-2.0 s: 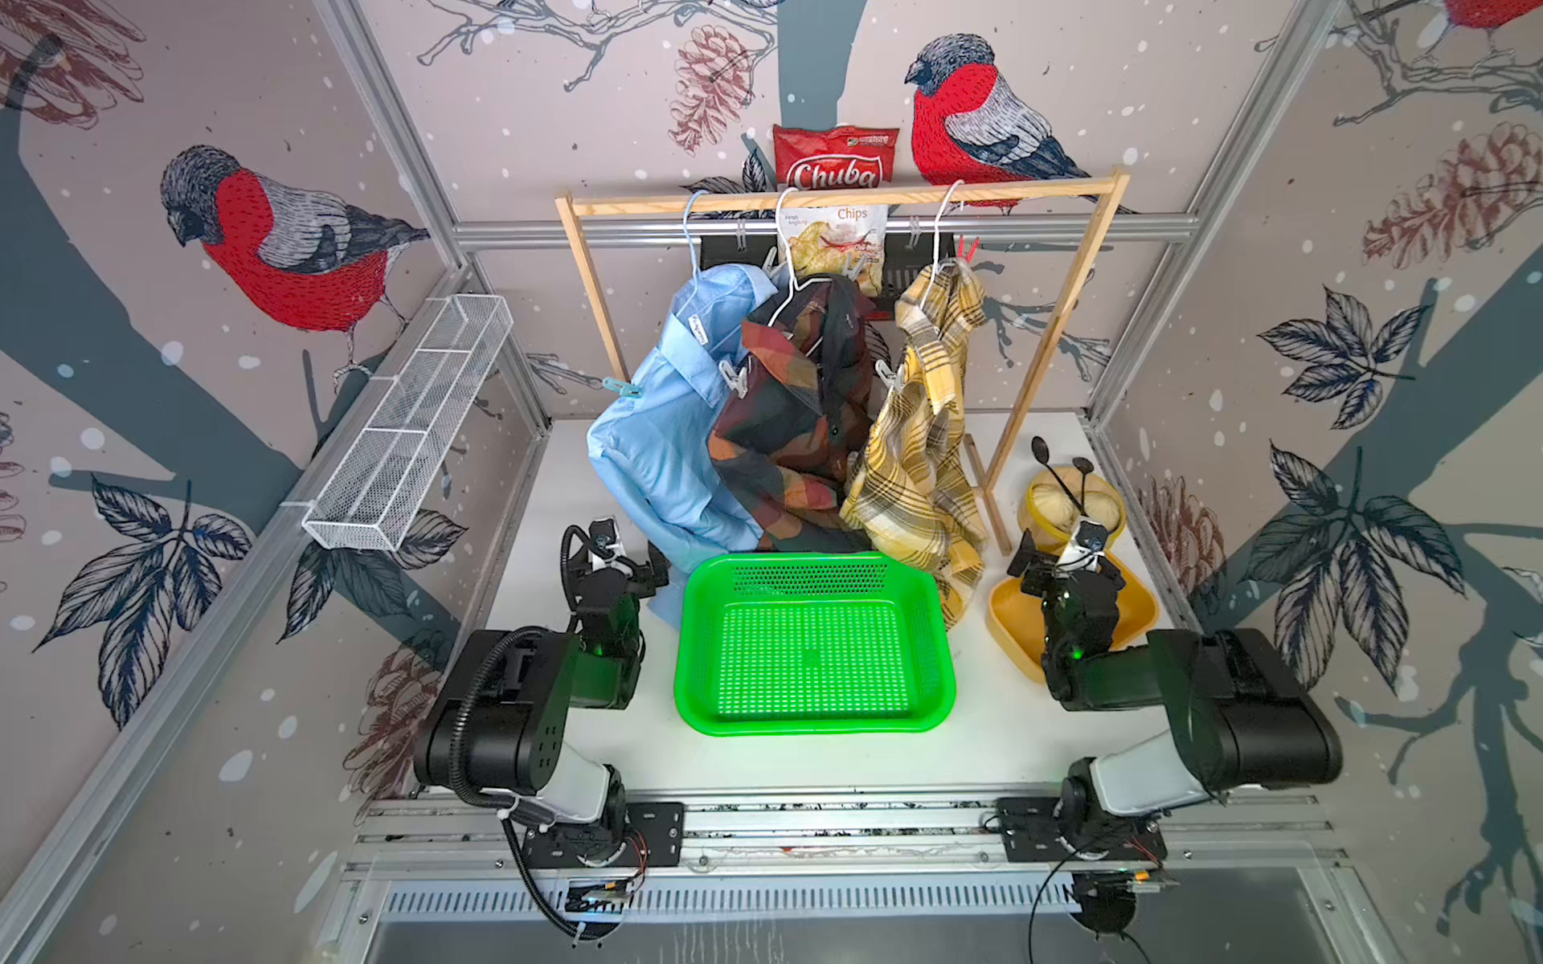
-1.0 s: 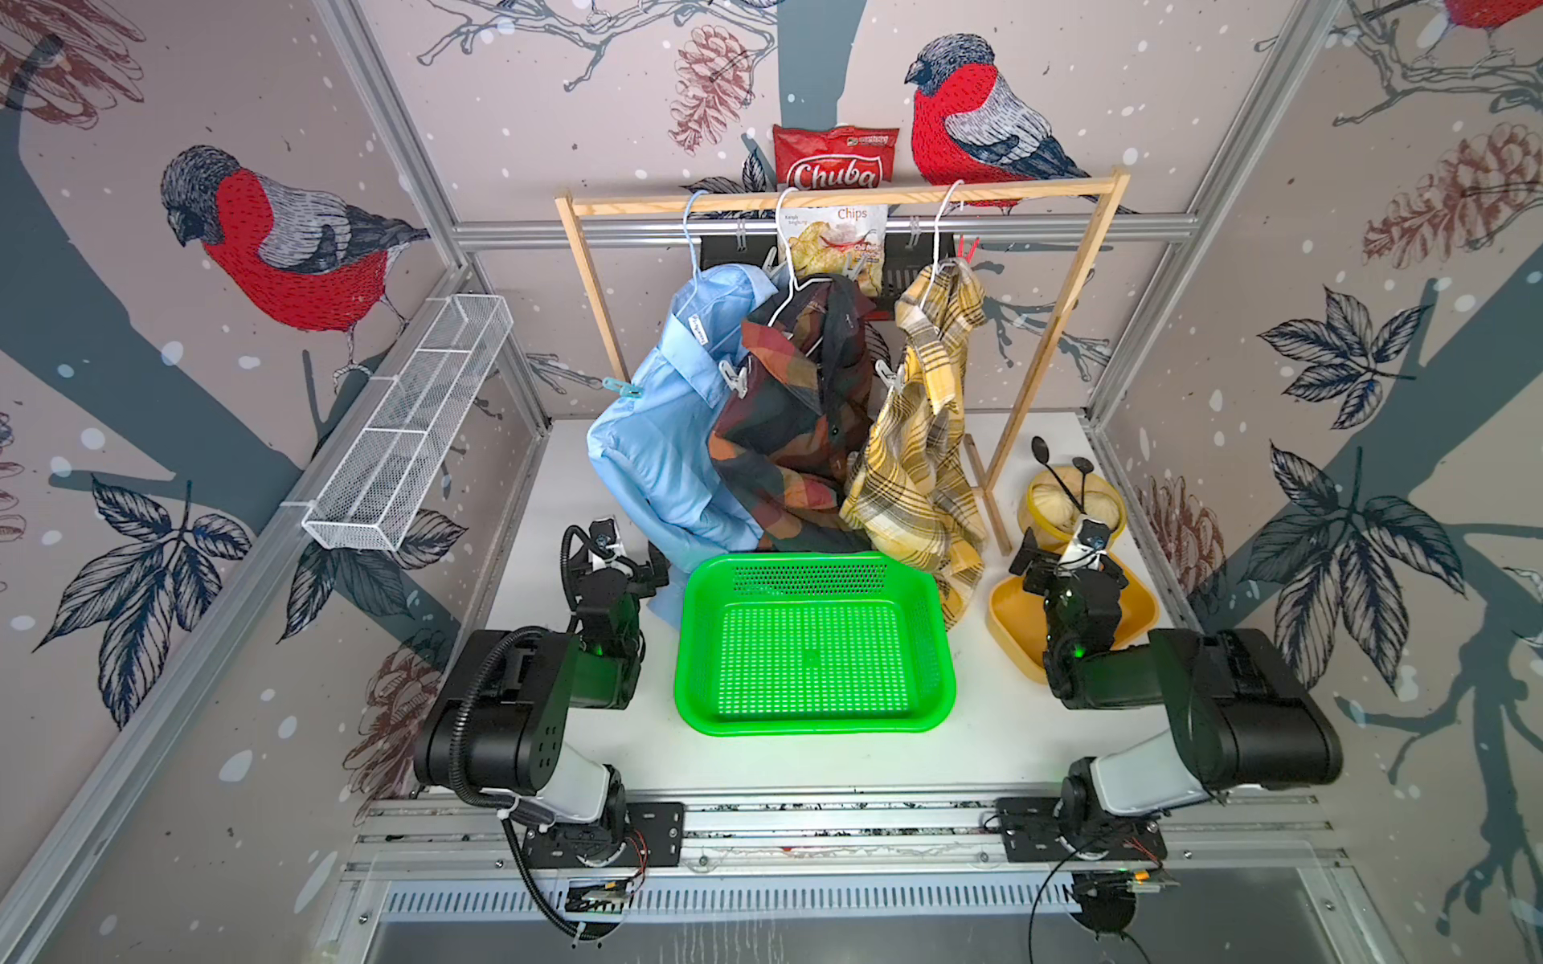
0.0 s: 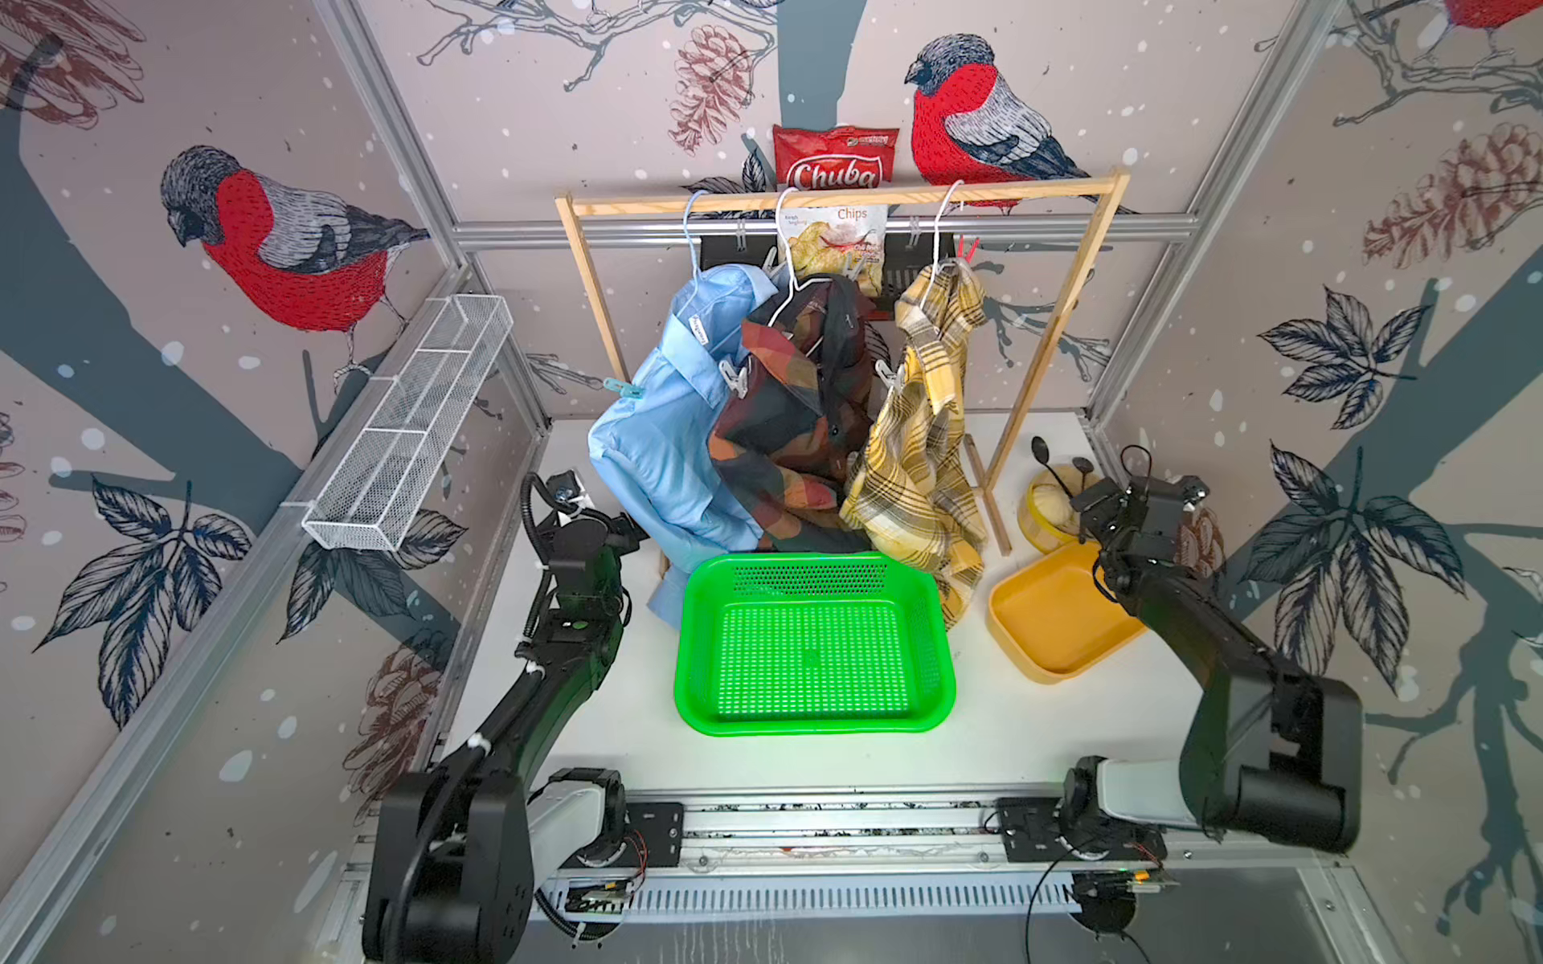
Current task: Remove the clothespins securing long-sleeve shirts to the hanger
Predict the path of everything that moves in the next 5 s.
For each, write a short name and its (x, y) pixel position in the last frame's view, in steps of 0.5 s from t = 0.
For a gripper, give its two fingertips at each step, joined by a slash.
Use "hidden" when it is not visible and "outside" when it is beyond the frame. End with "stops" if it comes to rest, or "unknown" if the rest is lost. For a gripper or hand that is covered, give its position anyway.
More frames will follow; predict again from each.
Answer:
light blue shirt: (680, 434) (680, 434) (680, 434) (680, 434) (684, 434) (697, 432) (709, 431) (702, 429) (685, 422) (657, 418) (639, 410)
pale blue hanger: (685, 321) (685, 321) (685, 321) (685, 321) (687, 321) (700, 318) (716, 318) (702, 313) (670, 287) (644, 257) (627, 231)
teal clothespin: (617, 388) (617, 388) (617, 388) (617, 388) (619, 388) (638, 392) (661, 395) (646, 388) (605, 357) (567, 327) (530, 306)
robot's left gripper: (560, 509)/(624, 488) (535, 517)/(605, 494) (554, 429)/(618, 435) (589, 387)/(639, 405) (602, 410)/(638, 423) (625, 419)/(633, 422) (657, 425)/(660, 426) (642, 414)/(644, 415) (603, 382)/(606, 382) (564, 349)/(568, 350) (530, 336)/(533, 337)
robot's right gripper: (1095, 487)/(1136, 533) (980, 475)/(1032, 496) (906, 514)/(961, 512) (897, 523)/(951, 518) (891, 531)/(944, 524) (889, 534)/(941, 527) (889, 531)/(941, 525) (870, 538)/(923, 528) (822, 554)/(879, 535) (769, 576)/(827, 548) (695, 612)/(755, 569)

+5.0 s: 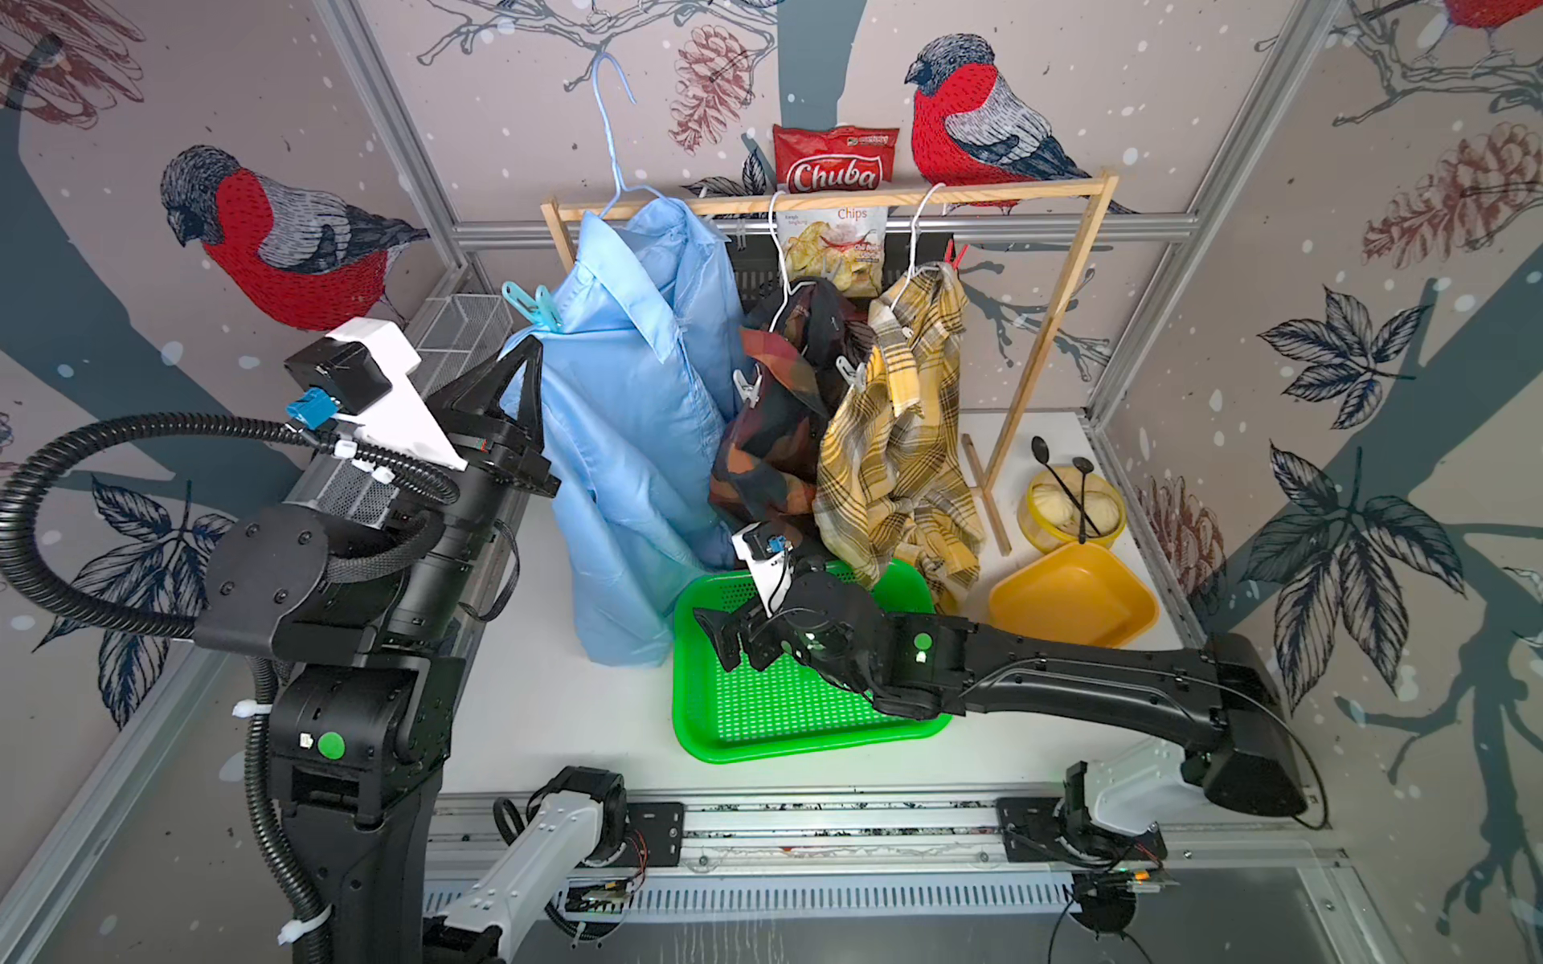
light blue shirt: (639, 410) (629, 419) (620, 407) (615, 415) (631, 393) (615, 413) (589, 464) (632, 512) (749, 538) (792, 535) (790, 539)
pale blue hanger: (627, 231) (627, 222) (627, 243) (610, 281) (624, 273) (600, 302) (576, 342) (631, 392) (762, 441) (798, 455) (799, 454)
teal clothespin: (530, 306) (530, 287) (521, 325) (470, 387) (511, 351) (464, 409) (373, 524) (426, 562) (629, 524) (687, 540) (688, 545)
grey-white clothespin: (702, 195) (702, 195) hidden (731, 258) (735, 250) (725, 255) (784, 254) (841, 308) (889, 399) (909, 410) (910, 410)
robot's left gripper: (530, 336)/(533, 337) (522, 316)/(525, 317) (511, 355)/(515, 356) (445, 409)/(448, 411) (520, 356)/(523, 356) (458, 416)/(461, 417) (338, 517)/(342, 520) (423, 550)/(426, 554) (629, 537)/(630, 539) (693, 566)/(695, 567) (654, 559)/(656, 561)
robot's right gripper: (695, 612)/(755, 569) (599, 699)/(651, 628) (579, 561)/(640, 518) (593, 467)/(667, 437) (632, 454)/(697, 427) (619, 453)/(684, 426) (608, 472)/(685, 437) (679, 532)/(762, 496) (753, 579)/(822, 560) (761, 621)/(819, 601) (762, 623)/(816, 594)

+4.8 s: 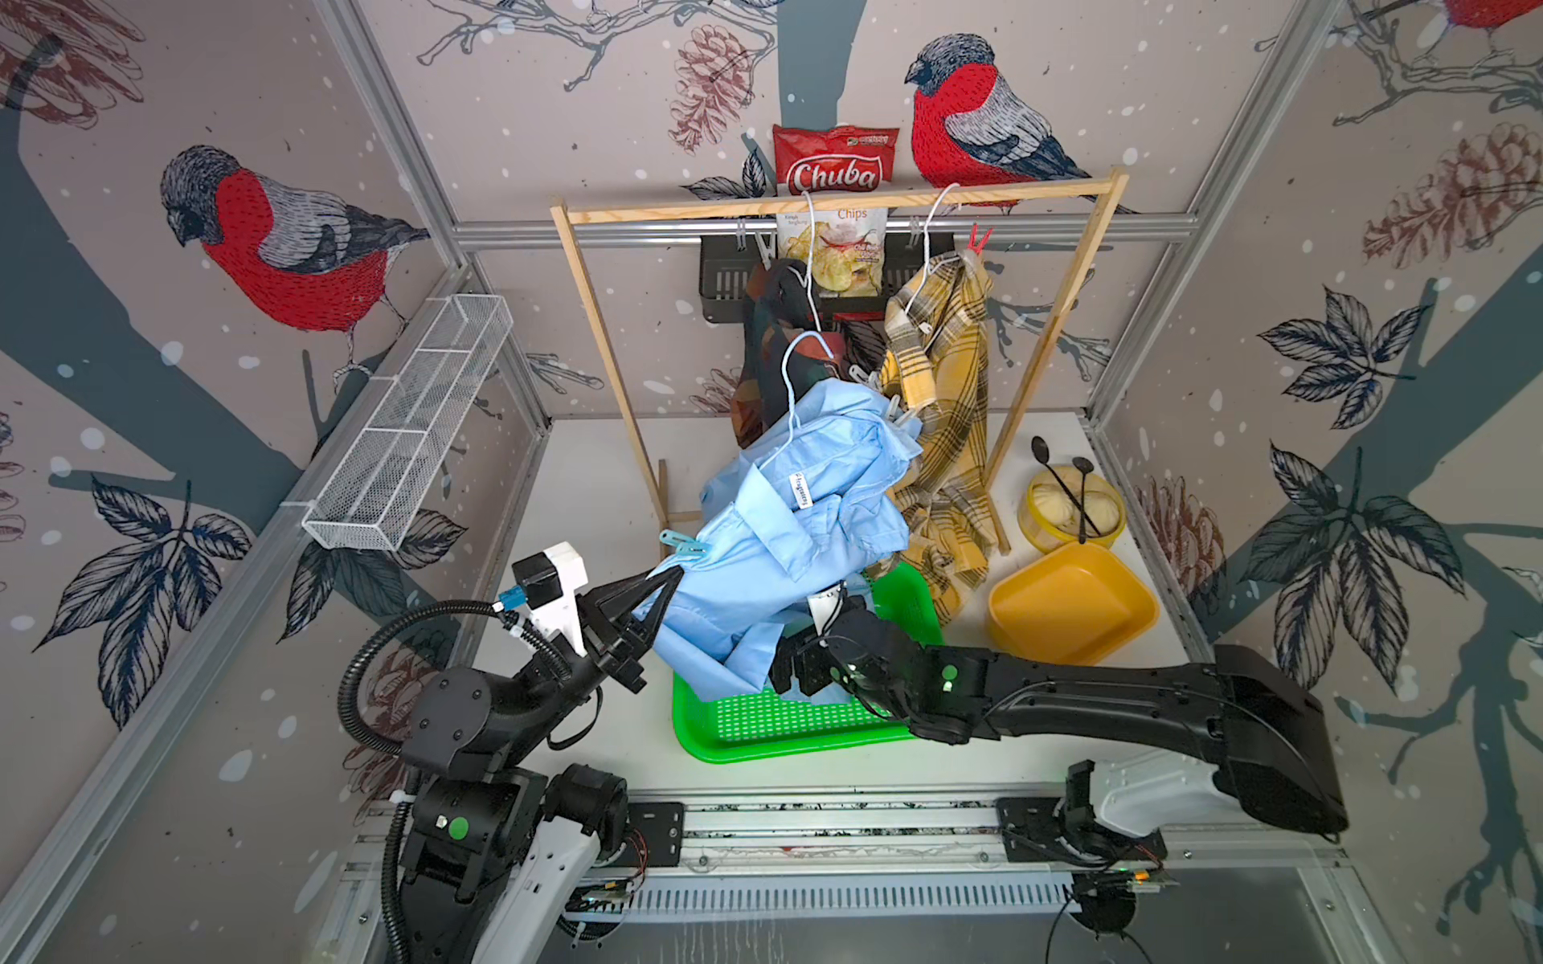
light blue shirt: (786, 535) (796, 545) (806, 555) (825, 563) (840, 588) (840, 602) (833, 602) stops
pale blue hanger: (791, 453) (812, 455) (833, 457) (870, 487) (908, 521) (922, 543) (923, 566) (923, 586) (929, 598) stops
teal clothespin: (682, 545) (696, 546) (710, 547) (754, 554) (808, 558) hidden hidden hidden hidden hidden hidden
grey-white clothespin: (902, 407) (923, 413) (944, 419) (975, 469) (994, 524) (985, 534) (968, 524) (955, 516) (960, 525) stops
robot's left gripper: (677, 562)/(678, 564) (638, 564)/(640, 567) (692, 567)/(693, 569) (738, 564)/(740, 566) (797, 562)/(798, 564) (832, 568)/(833, 569) (845, 610)/(847, 612) (842, 634)/(843, 636) (849, 650)/(850, 652) (855, 658)/(856, 660) (859, 663)/(860, 665)
robot's right gripper: (753, 641)/(807, 611) (807, 584)/(858, 562) (959, 508)/(1009, 522) (1034, 484)/(1079, 521) (1035, 478)/(1072, 518) (1028, 486)/(1060, 525) (997, 516)/(1024, 552) (968, 522)/(985, 553) (957, 523)/(967, 550) stops

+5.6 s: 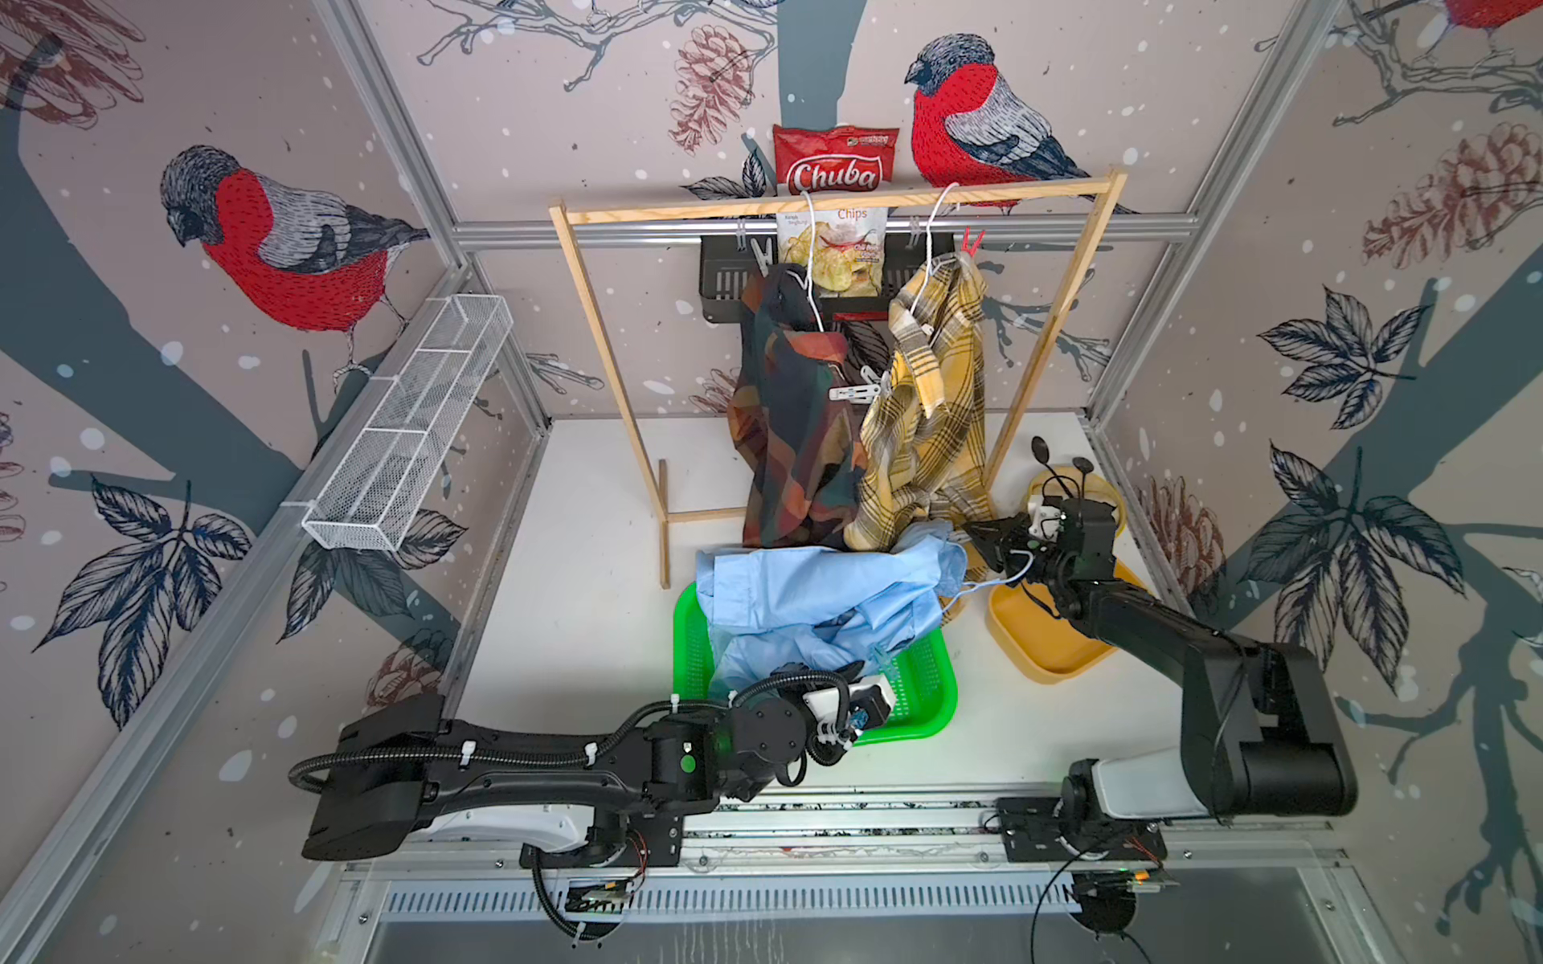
pale blue hanger: (935, 605) (933, 597) (933, 591) (933, 590) (935, 571) (939, 560) stops
grey-white clothespin: (969, 533) (1007, 541) (1052, 589) (1055, 602) (1052, 604) hidden hidden hidden hidden hidden hidden
robot's left gripper: (861, 664)/(863, 667) (859, 652)/(860, 654) (859, 647)/(860, 649) (864, 647)/(865, 649) (872, 624)/(873, 626) (889, 618)/(891, 620) stops
robot's right gripper: (964, 525)/(966, 531) (1001, 529)/(1002, 534) (1076, 579)/(1078, 587) (1063, 579)/(1073, 606) (1049, 544)/(1075, 582) (984, 565)/(1011, 594) (906, 597)/(932, 621) (900, 597)/(915, 612) (899, 608)/(910, 619) (906, 611)/(913, 618) (916, 614)/(922, 621)

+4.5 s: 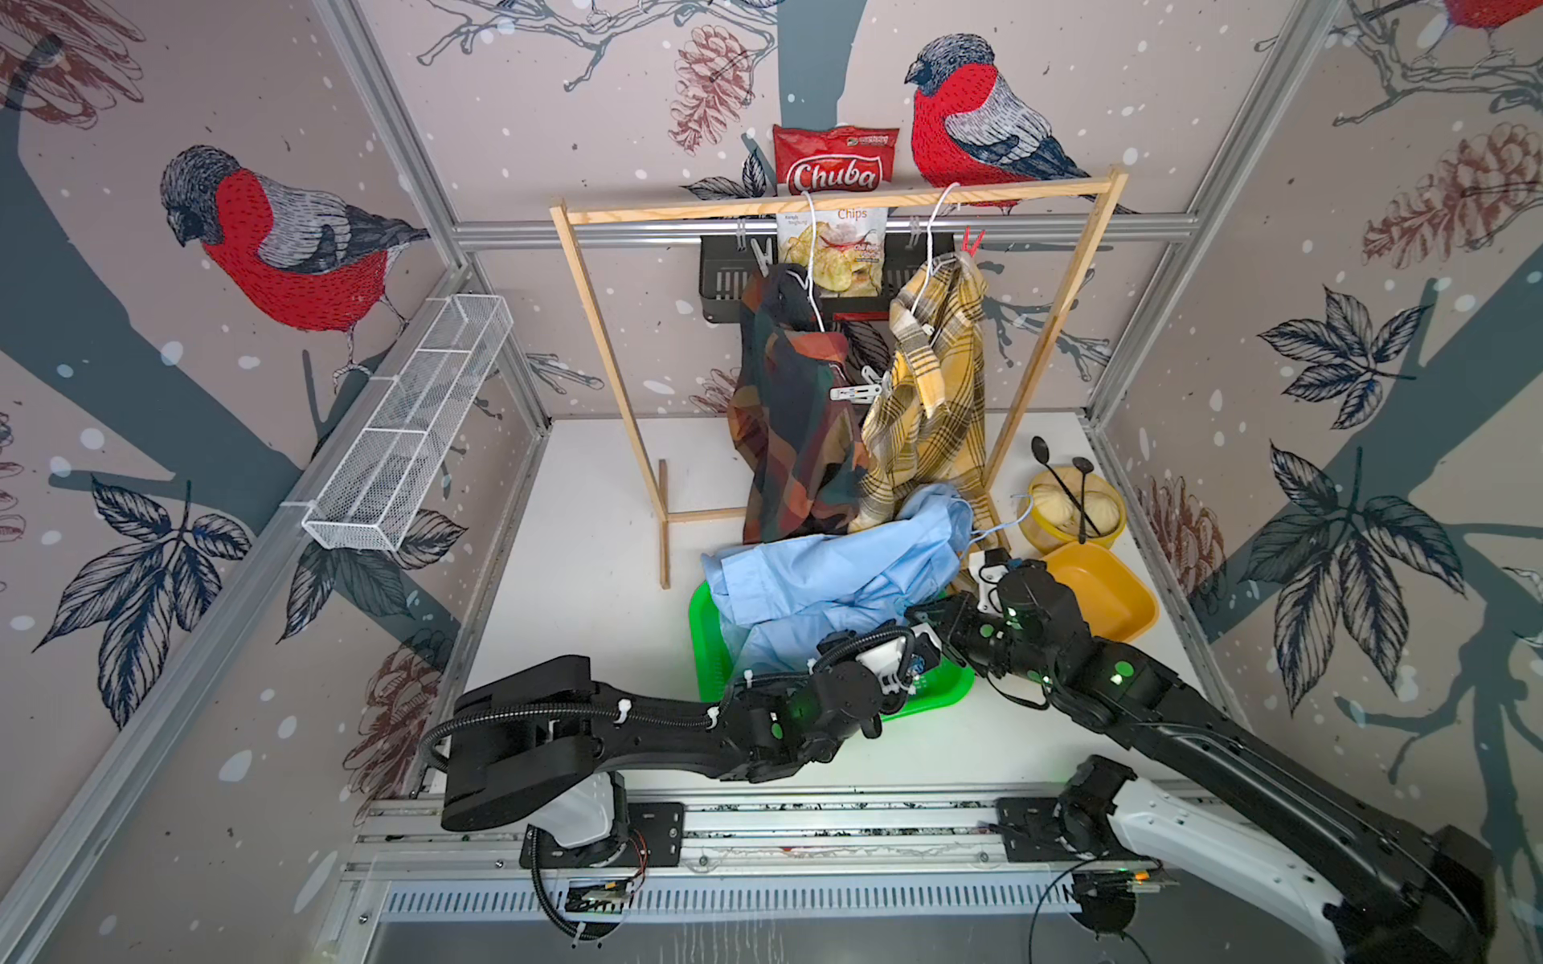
light blue shirt: (837, 583) (837, 583) (837, 580) (838, 578) (841, 578) (835, 586) (820, 592) (799, 589) (784, 581) (782, 575) (775, 560)
pale blue hanger: (940, 557) (940, 557) (934, 542) (931, 530) (933, 522) (902, 492) (860, 474) (821, 465) (800, 458) (795, 452) (779, 431)
teal clothespin: (926, 634) (931, 629) (1006, 621) (1050, 619) (1047, 623) (1046, 624) (1046, 624) hidden hidden hidden hidden
robot's left gripper: (891, 622)/(893, 623) (888, 620)/(889, 621) (881, 611)/(882, 612) (867, 599)/(869, 600) (869, 603)/(871, 605) (834, 576)/(836, 578) (746, 565)/(748, 567) (722, 554)/(724, 556) (695, 546)/(697, 548) (692, 543)/(695, 545) (656, 524)/(659, 525)
robot's right gripper: (906, 611)/(913, 618) (916, 614)/(922, 621) (999, 589)/(1005, 597) (1065, 623)/(1070, 633) (1060, 588)/(1082, 627) (1015, 539)/(1053, 573) (945, 507)/(987, 534) (890, 513)/(909, 520) (880, 519)/(911, 520) (834, 542)/(859, 540) (823, 539)/(824, 539)

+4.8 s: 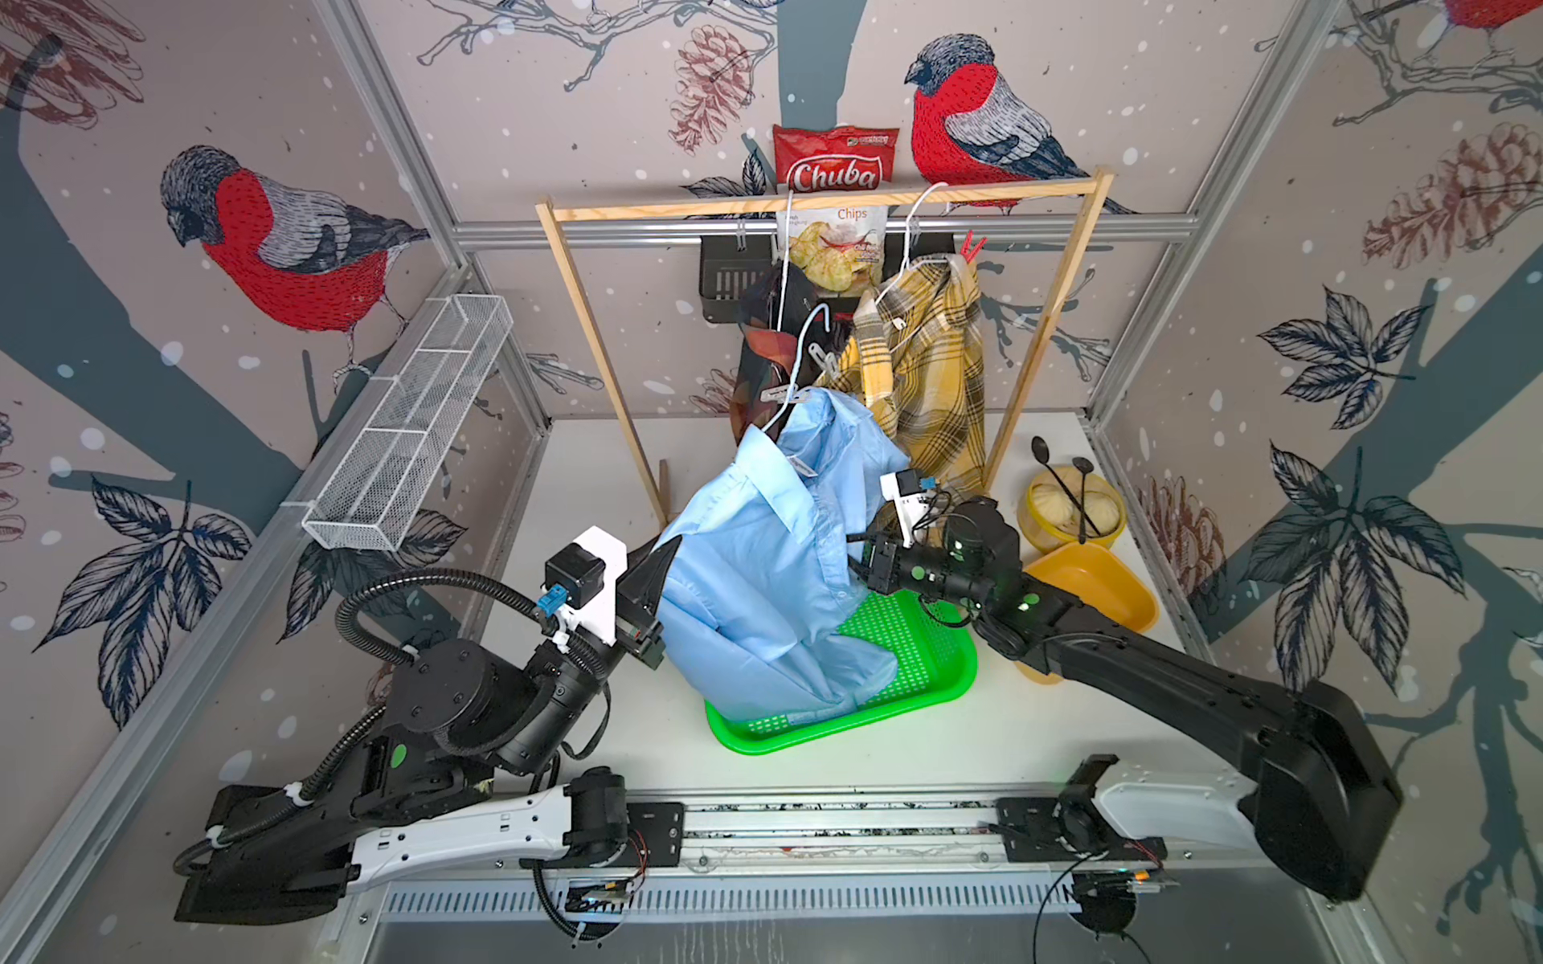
light blue shirt: (776, 569) (773, 548) (780, 522) (801, 495) (811, 510) (811, 561) (814, 597) (813, 617) (815, 617) (816, 605) (817, 594)
pale blue hanger: (779, 439) (779, 419) (791, 394) (817, 358) (837, 352) (856, 393) (866, 429) (869, 455) (871, 456) (879, 445) (886, 434)
robot's left gripper: (676, 531)/(679, 533) (633, 518)/(635, 520) (626, 517)/(628, 520) (628, 498)/(631, 501) (647, 484)/(650, 487) (741, 504)/(743, 506) (781, 500)/(783, 502) (778, 529)/(780, 531) (775, 540)/(777, 541) (775, 545)/(777, 547) (774, 511)/(776, 513)
robot's right gripper: (830, 543)/(834, 542) (807, 535)/(808, 534) (825, 515)/(826, 514) (863, 494)/(865, 492) (860, 469)/(862, 467) (861, 494)/(863, 493) (865, 543)/(867, 543) (845, 590)/(886, 580) (849, 669)/(898, 657) (847, 682)/(858, 679) (863, 575)/(865, 575)

